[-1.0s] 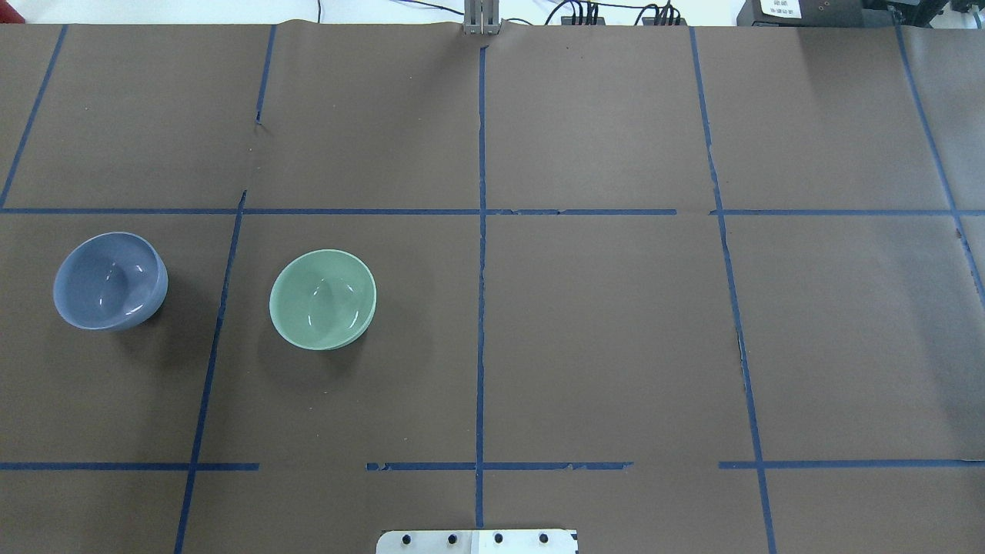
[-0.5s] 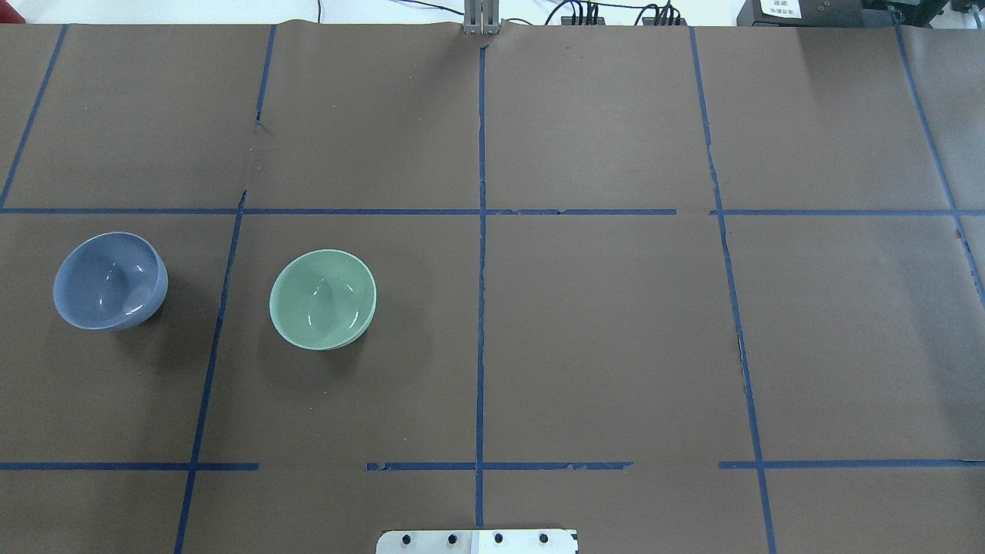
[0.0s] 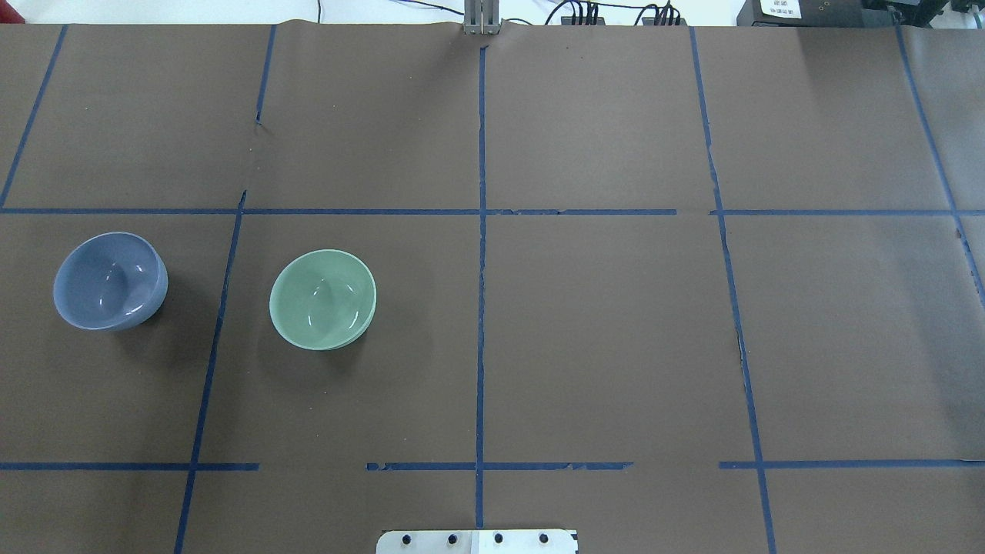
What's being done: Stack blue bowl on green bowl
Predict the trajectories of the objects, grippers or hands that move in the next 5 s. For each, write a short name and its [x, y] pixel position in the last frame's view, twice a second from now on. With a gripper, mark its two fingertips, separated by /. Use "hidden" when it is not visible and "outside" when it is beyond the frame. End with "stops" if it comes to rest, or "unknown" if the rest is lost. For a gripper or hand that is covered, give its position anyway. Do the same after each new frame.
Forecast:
blue bowl: [111, 282] [111, 282] [111, 282] [111, 282] [111, 282] [107, 283] [112, 288] [130, 273] [205, 265] [304, 269] [323, 290]
robot's left gripper: outside outside outside outside/[57, 290] [16, 290]/[72, 287] [38, 292]/[68, 290] [61, 289]/[64, 289] [74, 280]/[76, 280] [152, 279]/[154, 278] [250, 288]/[252, 287] [268, 306]/[271, 306]

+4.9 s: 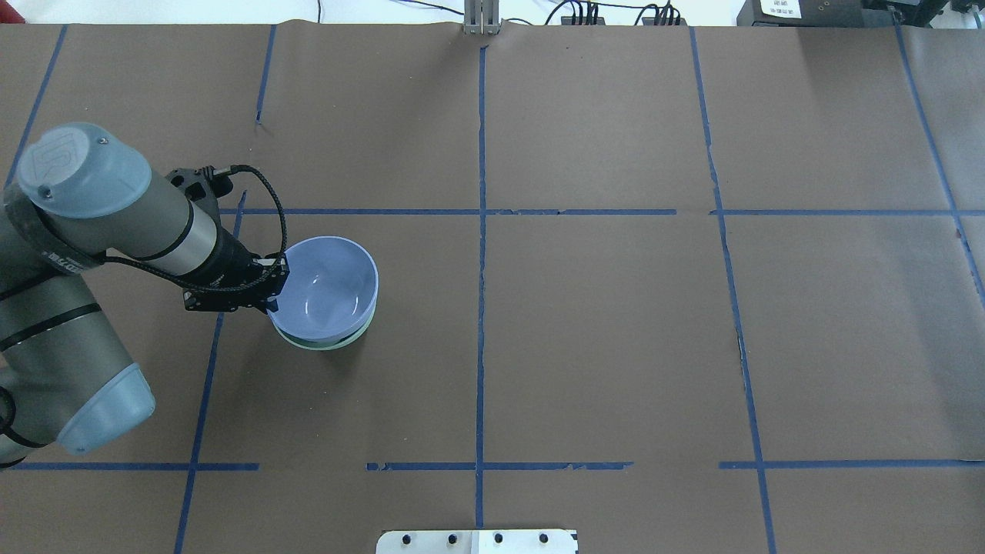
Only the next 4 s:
robot's left gripper: [268, 304]/[271, 304] [269, 310]/[271, 309] [264, 311]/[278, 307] [238, 312]/[294, 293] [140, 272]/[203, 266] outside outside outside outside

